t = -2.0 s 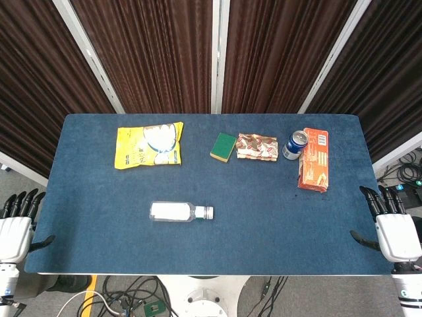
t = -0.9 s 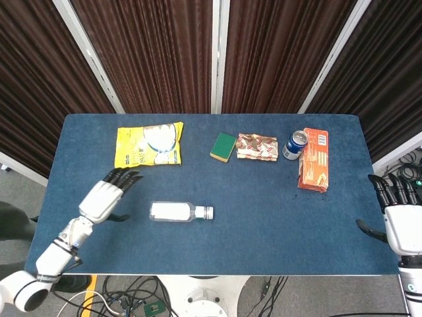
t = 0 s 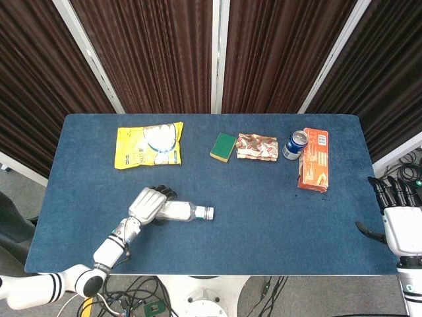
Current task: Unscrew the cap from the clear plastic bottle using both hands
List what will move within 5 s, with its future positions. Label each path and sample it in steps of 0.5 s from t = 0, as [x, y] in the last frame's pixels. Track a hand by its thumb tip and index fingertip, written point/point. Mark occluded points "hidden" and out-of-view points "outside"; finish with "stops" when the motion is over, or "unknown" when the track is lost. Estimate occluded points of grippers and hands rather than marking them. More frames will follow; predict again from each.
clear plastic bottle: [179, 211] [183, 205] [194, 204] [195, 199] stops
white bottle cap: [210, 213] [215, 197] [227, 199] [229, 192] stops
left robot hand: [164, 221]/[177, 195] [173, 218]/[178, 194] [184, 216]/[189, 193] [187, 213]/[190, 189] stops
right robot hand: [355, 222]/[368, 177] [340, 211]/[345, 174] [274, 213]/[262, 176] [250, 212]/[237, 183] [244, 212]/[231, 182] [240, 213]/[226, 183] [239, 213]/[224, 184] [241, 213]/[227, 183] [239, 216]/[225, 186] [243, 213]/[229, 183] [242, 214]/[228, 185]

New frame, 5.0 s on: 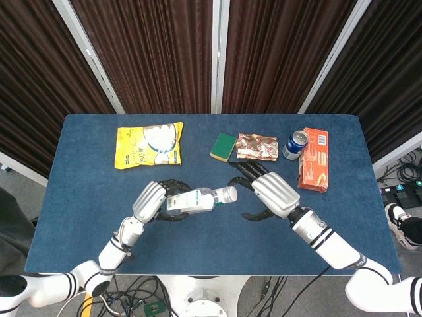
clear plastic bottle: [196, 201] [197, 201] [198, 201] [198, 201] [197, 201] [197, 201] [197, 201] [190, 200] [170, 198] [166, 195] [166, 194]
white bottle cap: [230, 194] [231, 194] [231, 194] [231, 194] [231, 193] [231, 193] [231, 192] [245, 189] [258, 200] [250, 210] [232, 211]
left robot hand: [189, 214]/[191, 190] [189, 214]/[192, 190] [190, 215]/[192, 191] [189, 215]/[192, 191] [189, 215]/[191, 191] [189, 215]/[191, 191] [189, 215]/[191, 192] [182, 213]/[185, 190] [160, 211]/[166, 187] [136, 204]/[141, 172] [87, 200]/[83, 166]
right robot hand: [242, 214]/[228, 185] [240, 217]/[226, 188] [240, 211]/[226, 182] [237, 206]/[226, 182] [235, 202]/[228, 183] [236, 200]/[229, 183] [236, 199]/[229, 183] [249, 197]/[243, 181] [262, 206]/[256, 192] [258, 215]/[250, 199] [286, 199]/[276, 172]

